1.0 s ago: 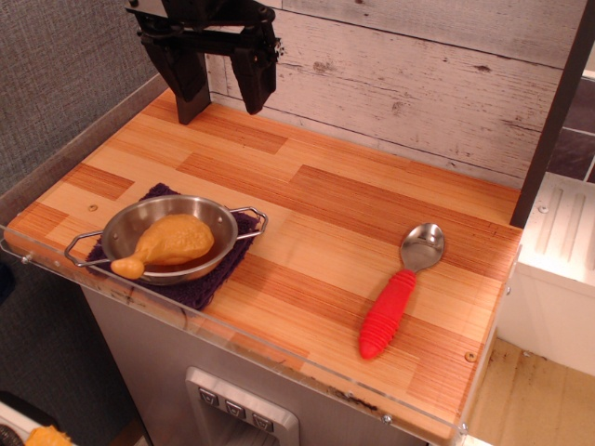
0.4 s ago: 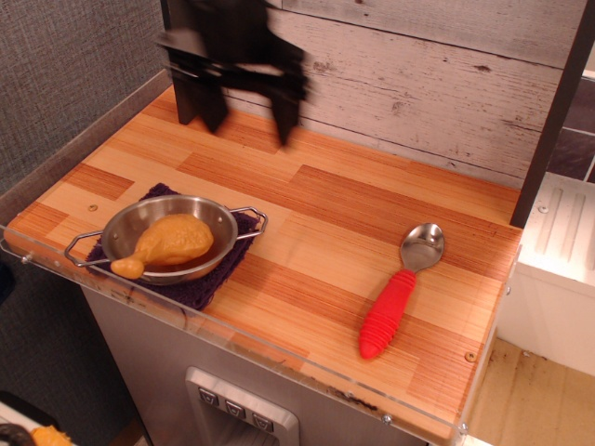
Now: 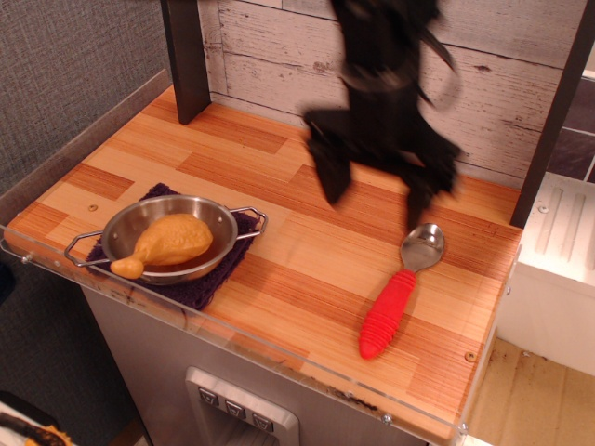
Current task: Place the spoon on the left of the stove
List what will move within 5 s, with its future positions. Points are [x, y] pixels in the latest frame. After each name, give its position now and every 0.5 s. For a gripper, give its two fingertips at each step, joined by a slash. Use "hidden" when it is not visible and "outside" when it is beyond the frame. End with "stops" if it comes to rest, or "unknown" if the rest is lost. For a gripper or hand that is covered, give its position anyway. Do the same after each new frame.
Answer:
red-handled metal spoon: [401, 289] [401, 289] [401, 289] [406, 293] [406, 251] [294, 149] [141, 99] [51, 121] [65, 160] [96, 178] [99, 185]
black robot gripper: [335, 203]/[410, 232] [336, 285]/[408, 318] [346, 326]/[418, 362] [358, 340]/[412, 368] [356, 300]/[396, 320] [237, 199]/[274, 216] [85, 144]/[115, 157] [2, 157]/[25, 167] [9, 196]/[35, 205] [40, 212]/[66, 221] [41, 212]/[73, 223]

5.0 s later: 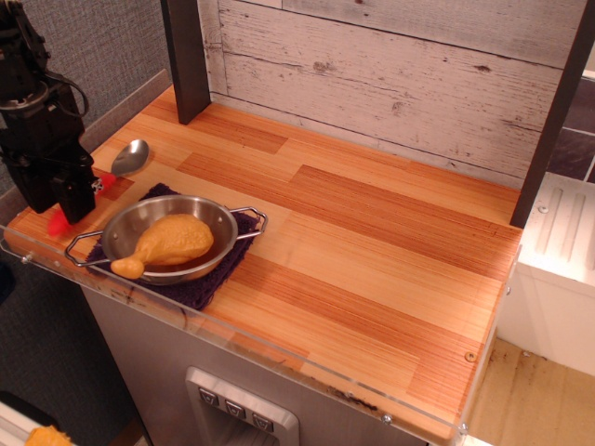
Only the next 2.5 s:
black robot gripper: [41, 212]/[73, 223] [35, 195]/[82, 210] [33, 120]/[94, 129] [130, 108]/[191, 116] [159, 106]/[212, 122] [181, 105]/[229, 126]

